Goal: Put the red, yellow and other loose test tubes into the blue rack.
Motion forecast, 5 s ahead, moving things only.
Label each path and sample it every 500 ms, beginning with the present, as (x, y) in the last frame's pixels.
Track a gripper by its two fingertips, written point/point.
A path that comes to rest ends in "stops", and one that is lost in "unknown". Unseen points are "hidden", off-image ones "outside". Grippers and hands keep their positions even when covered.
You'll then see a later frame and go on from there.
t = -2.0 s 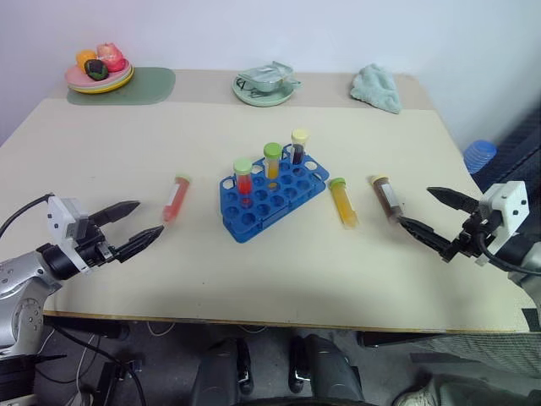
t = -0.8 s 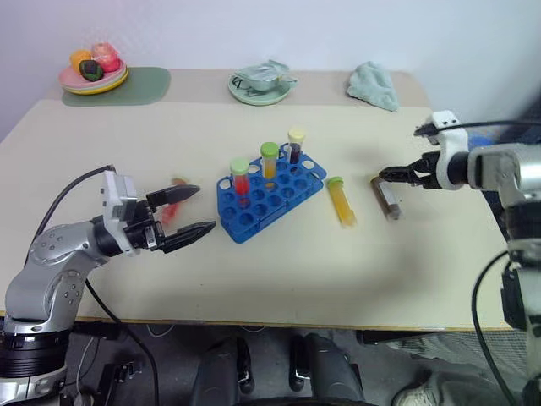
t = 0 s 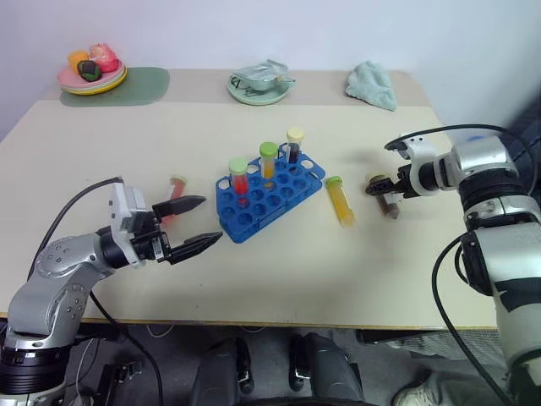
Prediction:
brown test tube with cream cap: (385, 198) (380, 191) (325, 159) (309, 140) (311, 151) (310, 155) (307, 167) stops
yellow test tube with green cap: (342, 202) (336, 200) (336, 200) (336, 200) (336, 200) (336, 200) (336, 200) (336, 200) (336, 200) (338, 206) (345, 222)
left gripper: (206, 198)/(223, 233) (201, 199)/(220, 233) (202, 193)/(220, 228) (202, 190)/(223, 220) (196, 194)/(216, 223) (195, 192)/(216, 222) (201, 194)/(222, 225) (216, 198)/(233, 231) (220, 200)/(236, 232) (219, 204)/(235, 236) (217, 204)/(233, 235)
right gripper: (365, 191)/(387, 148) (369, 189)/(383, 178) (313, 157)/(326, 146) (300, 131)/(319, 129) (302, 141)/(320, 140) (301, 146)/(320, 145) (304, 138)/(339, 118) (324, 161)/(352, 145) (322, 188)/(347, 175) (316, 206)/(337, 189) (325, 222)/(339, 206)

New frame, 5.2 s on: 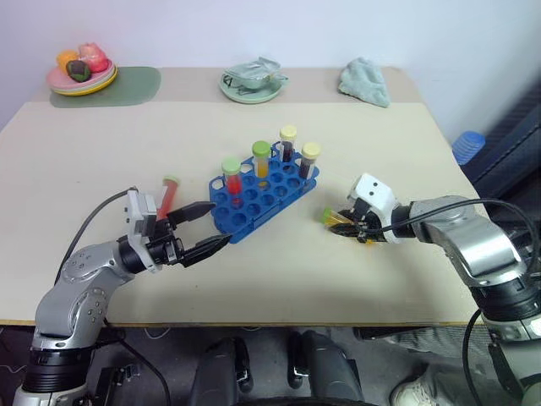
yellow test tube with green cap: (348, 228) (286, 161) (278, 159) (276, 164) (280, 165) (283, 167) (285, 169) (284, 168) (283, 167) (283, 168) (283, 175)
left gripper: (216, 204)/(232, 235) (215, 201)/(232, 230) (206, 199)/(225, 228) (202, 197)/(222, 227) (201, 194)/(222, 223) (202, 191)/(223, 220) (204, 189)/(225, 219) (205, 190)/(225, 220) (205, 191)/(225, 220) (201, 190)/(221, 219) (200, 189)/(220, 218)
right gripper: (328, 228)/(340, 212) (269, 152)/(288, 140) (264, 145)/(287, 142) (264, 151)/(286, 147) (268, 152)/(290, 149) (272, 154)/(294, 152) (274, 156)/(296, 155) (273, 155)/(295, 154) (272, 154)/(294, 153) (271, 156)/(294, 155) (268, 158)/(292, 153)

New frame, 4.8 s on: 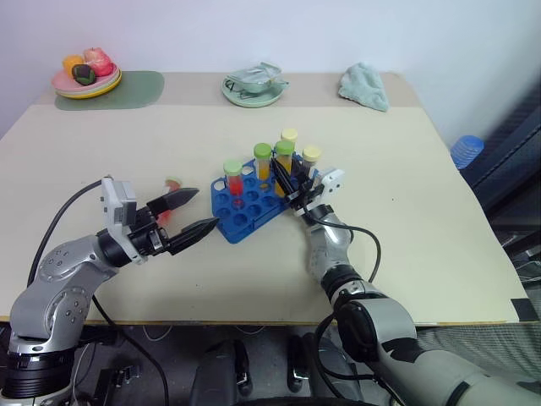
yellow test tube with green cap: (283, 169) (282, 181) (282, 182) (285, 182) (291, 182) stops
red test tube with light green cap: (167, 201) (167, 201) (167, 201) (167, 201) (173, 197) (173, 197) (179, 206) (187, 218) (233, 175) (264, 179) (269, 185)
left gripper: (200, 189)/(219, 218) (200, 189)/(221, 218) (208, 189)/(229, 217) (157, 150)/(190, 154) (152, 152)/(173, 158) (162, 174)/(187, 175) (177, 187)/(195, 189) (192, 200)/(202, 204) (232, 155)/(246, 165) (263, 158)/(275, 171) (269, 165)/(281, 178)
right gripper: (270, 157)/(293, 156) (266, 160)/(291, 149) (263, 142)/(292, 119) (325, 175)/(343, 138) (336, 176)/(346, 130) (326, 170)/(337, 124) (325, 175)/(338, 131) (326, 178)/(342, 137) (335, 204)/(356, 170) (333, 214)/(361, 184) (336, 212)/(365, 185)

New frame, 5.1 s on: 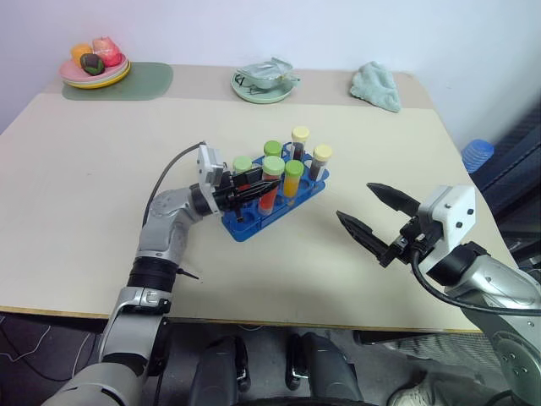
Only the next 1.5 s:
red test tube with light green cap: (270, 186) (269, 189) (266, 195) (266, 199)
left gripper: (270, 167)/(281, 180) (270, 172)/(281, 185) (267, 181)/(284, 200) (231, 204)/(245, 222)
right gripper: (336, 211)/(366, 184) (336, 207)/(367, 180) (337, 213)/(367, 185) (351, 227)/(377, 199)

